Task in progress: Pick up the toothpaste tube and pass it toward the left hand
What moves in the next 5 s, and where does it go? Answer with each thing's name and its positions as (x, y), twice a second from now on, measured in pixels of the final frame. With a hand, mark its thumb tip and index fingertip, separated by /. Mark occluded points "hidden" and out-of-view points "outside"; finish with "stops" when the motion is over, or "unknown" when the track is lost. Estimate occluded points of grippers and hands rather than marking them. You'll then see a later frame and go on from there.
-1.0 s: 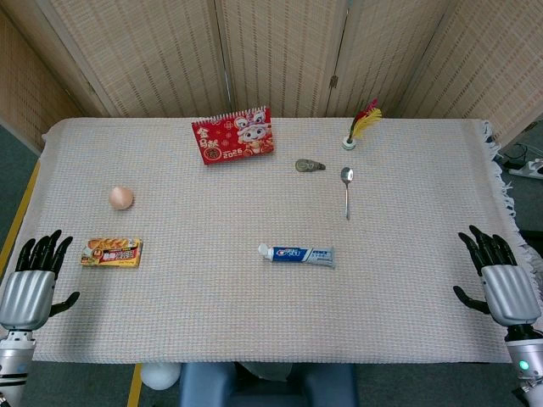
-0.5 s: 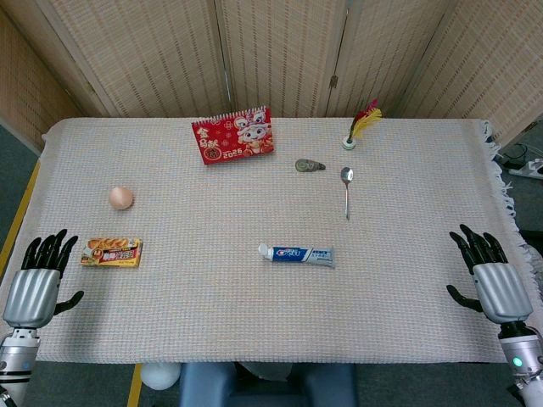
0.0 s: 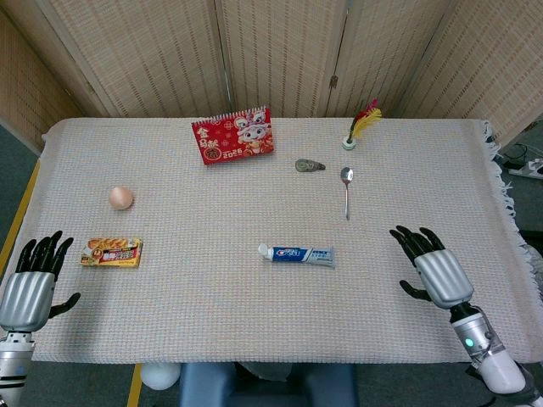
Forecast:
blue and white toothpaste tube: (298, 255) (298, 255) (298, 255) (298, 255) (298, 254) (292, 254) (273, 242) (250, 246) (232, 256) (226, 257) (226, 256)
left robot hand: (79, 294)/(72, 238) (77, 293)/(71, 237) (76, 293)/(69, 237) (75, 293)/(68, 237) (73, 294)/(66, 238) (86, 286)/(85, 230) (128, 275)/(136, 220) (162, 270)/(174, 214) (184, 263)/(194, 205) (199, 260)/(209, 203) (195, 256)/(202, 201)
right robot hand: (400, 282)/(390, 231) (335, 279)/(316, 235) (312, 274)/(293, 240) (299, 270)/(283, 242) (296, 263)/(283, 243) (291, 261)/(279, 245) (277, 250)/(261, 235) (256, 253)/(239, 238) (238, 262)/(220, 249) (231, 262)/(214, 250) (231, 261)/(214, 248)

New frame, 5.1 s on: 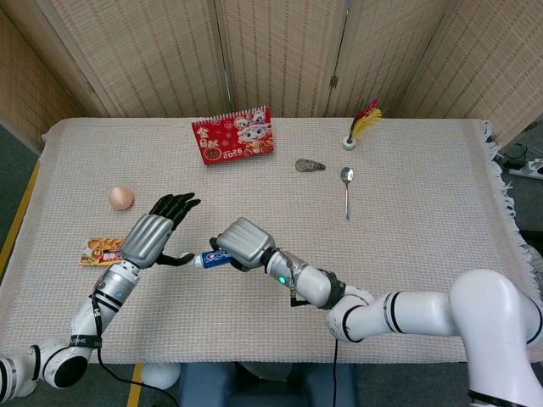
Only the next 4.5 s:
blue and white toothpaste tube: (226, 256) (226, 253) (229, 252) (210, 257) (195, 258) (191, 257) (191, 258) (198, 258) (227, 257) (259, 255)
left robot hand: (193, 254)/(200, 200) (186, 258)/(191, 200) (193, 242)/(185, 188) (179, 226)/(188, 183) (188, 233)/(197, 186) (193, 234)/(201, 186) (194, 235)/(201, 185) (191, 233)/(197, 184) (177, 229)/(181, 179) (171, 226)/(171, 179)
right robot hand: (232, 261)/(214, 248) (232, 258)/(215, 244) (234, 258)/(219, 242) (214, 263)/(201, 245) (197, 265)/(185, 245) (190, 262)/(180, 243) (188, 262)/(179, 242) (195, 261)/(184, 243) (226, 262)/(214, 247) (259, 260)/(244, 248)

